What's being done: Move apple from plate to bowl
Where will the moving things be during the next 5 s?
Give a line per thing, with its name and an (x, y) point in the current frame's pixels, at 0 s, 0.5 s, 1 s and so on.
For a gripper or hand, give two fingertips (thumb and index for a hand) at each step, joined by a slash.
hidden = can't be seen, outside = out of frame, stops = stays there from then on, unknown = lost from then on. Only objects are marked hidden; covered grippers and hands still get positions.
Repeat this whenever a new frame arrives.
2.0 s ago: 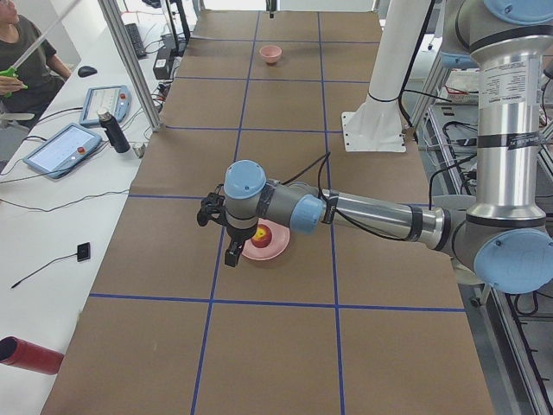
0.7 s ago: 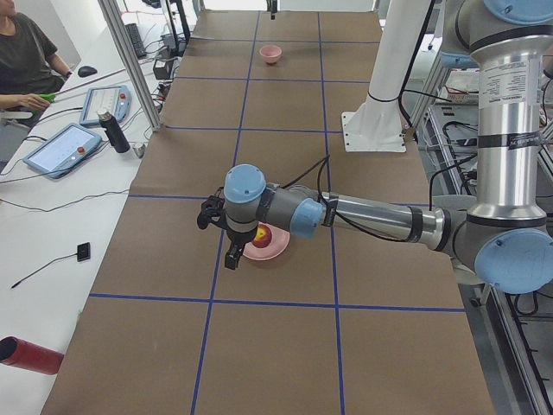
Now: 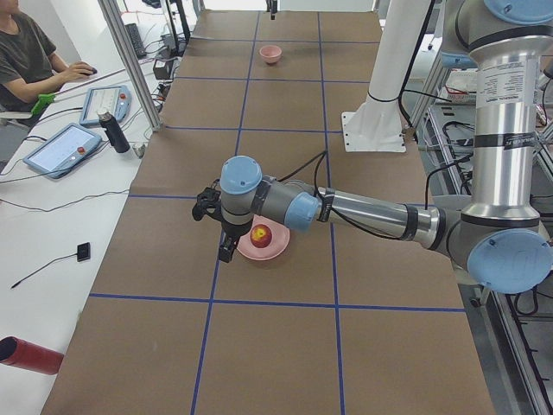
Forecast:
small pink bowl: (270, 54) (270, 54) (270, 54) (270, 54) (270, 54) (270, 54) (270, 54) (270, 54) (270, 55) (265, 66) (260, 78)
hand on the right: (83, 68)/(93, 68) (83, 68)/(93, 67) (83, 67)/(93, 67) (82, 69)/(92, 68) (81, 70)/(92, 68) (81, 70)/(92, 68) (81, 69)/(92, 68) (81, 69)/(91, 67) (83, 68)/(92, 66) (96, 58)/(105, 57) (109, 49)/(118, 47)
robot's left gripper: (228, 258)/(241, 232) (228, 258)/(240, 232) (231, 261)/(241, 234) (230, 260)/(240, 233) (229, 259)/(239, 232) (228, 258)/(239, 231) (228, 257)/(239, 231) (228, 257)/(239, 230) (228, 257)/(239, 230) (231, 261)/(242, 234) (245, 245)/(252, 222)
robot's right gripper: (272, 21)/(268, 13) (272, 21)/(268, 14) (272, 21)/(268, 14) (272, 21)/(268, 14) (271, 24)/(267, 17) (270, 41)/(267, 34) (270, 51)/(266, 45) (267, 53)/(266, 50) (265, 50)/(265, 50) (259, 57)/(259, 57) (256, 74)/(256, 74)

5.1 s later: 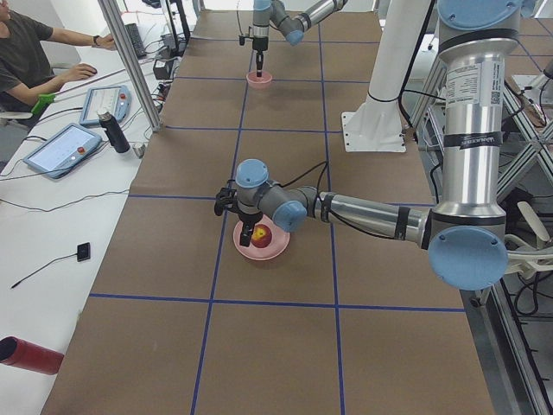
red-yellow apple: (261, 235) (261, 235) (261, 235) (260, 230) (252, 205) (245, 180) (246, 158) (253, 138) (260, 117) (262, 113) (262, 118)
small pink bowl: (259, 80) (260, 88) (260, 97) (260, 107) (261, 114) (262, 120) stops
robot's left gripper: (246, 244)/(253, 221) (253, 242)/(259, 221) (258, 247)/(264, 226) (258, 246)/(263, 227) (257, 241)/(262, 224) (243, 202)/(246, 186) (249, 160)/(249, 145) (258, 133)/(256, 119) (263, 119)/(262, 107) (262, 121)/(260, 110) (263, 124)/(261, 113)
robot's right gripper: (256, 76)/(256, 76) (257, 86)/(257, 86) (258, 92)/(258, 91) (258, 103)/(258, 103) (258, 112)/(258, 111) (259, 115)/(259, 114) (260, 116)/(260, 114) (260, 101)/(261, 94) (259, 74)/(260, 68) (261, 65)/(261, 59) (261, 65)/(262, 58)

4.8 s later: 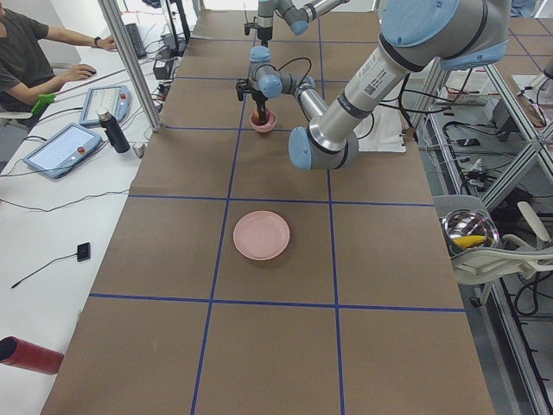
robot's left gripper: (262, 124)/(260, 113) (264, 124)/(262, 112) (263, 128)/(262, 114) (253, 157)/(258, 141) (234, 210)/(246, 190) (222, 247)/(236, 223) (223, 250)/(237, 226) (223, 250)/(237, 226) (223, 247)/(236, 223) (224, 239)/(236, 215) (224, 238)/(236, 214)
robot's right gripper: (261, 65)/(262, 58) (261, 65)/(262, 58) (261, 64)/(261, 57) (256, 45)/(256, 39) (255, 27)/(254, 21) (256, 21)/(255, 15) (258, 20)/(256, 14) (258, 20)/(257, 14) (257, 23)/(256, 17) stops

